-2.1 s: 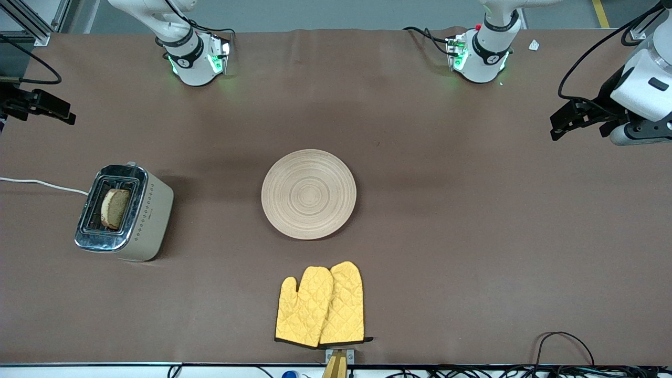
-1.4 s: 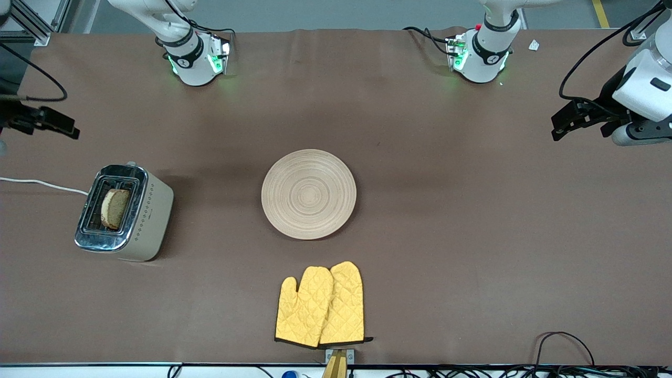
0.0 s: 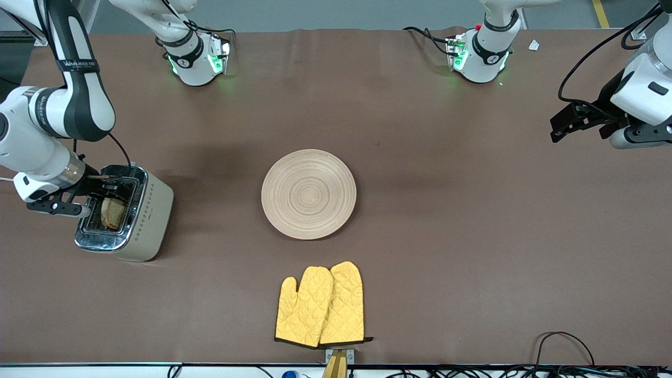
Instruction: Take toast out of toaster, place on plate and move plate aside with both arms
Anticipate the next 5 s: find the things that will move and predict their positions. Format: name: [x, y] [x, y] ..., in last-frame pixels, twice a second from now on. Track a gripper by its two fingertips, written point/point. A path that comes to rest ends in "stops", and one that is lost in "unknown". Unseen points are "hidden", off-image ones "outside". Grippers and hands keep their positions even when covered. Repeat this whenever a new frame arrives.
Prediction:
slice of toast: [114, 209] [113, 210] [124, 202] [152, 191] [237, 183] [287, 180] [294, 186] [294, 190] [291, 192] stops
robot's left gripper: [555, 139]/[599, 135] [555, 139]/[599, 135] [554, 139]/[599, 135] [554, 139]/[599, 135] [554, 139]/[599, 135] [554, 139]/[598, 136] [553, 140]/[597, 137] [553, 140]/[597, 137] [552, 142]/[596, 139] [553, 143]/[597, 140] [541, 146]/[585, 144]
robot's right gripper: [101, 198]/[127, 201] [112, 202]/[116, 203] [87, 188]/[90, 189] [145, 178]/[149, 178] [226, 178]/[228, 178] [281, 170]/[283, 170] [285, 179]/[287, 179] [282, 181]/[289, 179] [271, 183]/[286, 179] [225, 188]/[245, 179] [124, 148]/[157, 142]

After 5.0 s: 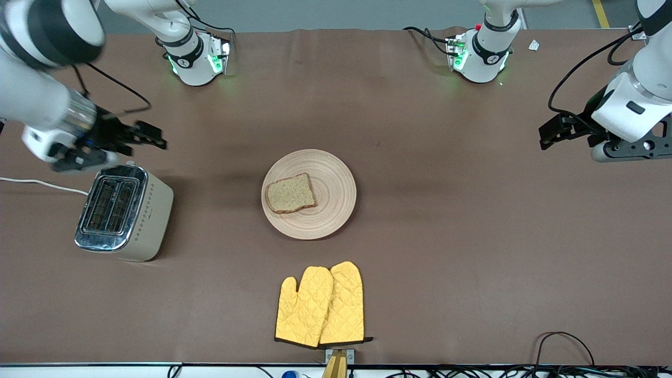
robot's left gripper: [544, 146]/[587, 143] [482, 159]/[517, 163] [403, 179]/[431, 188] [376, 197]/[397, 201] [367, 199]/[380, 204] [360, 197]/[370, 202] [354, 196]/[364, 200] [348, 193]/[355, 197] [348, 192]/[351, 194] [348, 193]/[350, 194] [351, 202]/[352, 203]
robot's right gripper: [134, 152]/[165, 146] [45, 124]/[89, 125] [14, 114]/[62, 116] stops

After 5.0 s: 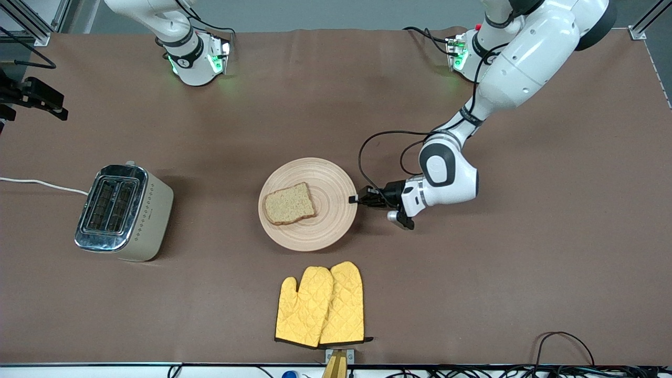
slice of toast: [289, 205] [315, 226] [381, 240] [444, 240] [473, 236] [474, 232] stops
round wooden plate: [308, 204] [337, 224] [404, 238] [467, 238] [494, 234] stops
robot's left gripper: [350, 201]/[351, 202] [382, 217]/[383, 218] [458, 229]/[458, 230] [513, 228]/[513, 228] [538, 224]/[538, 225] [534, 221]/[534, 221] [539, 218]/[540, 221] [562, 230]/[569, 236] [574, 230]/[590, 233] [556, 204]/[588, 203] [578, 165]/[622, 164]

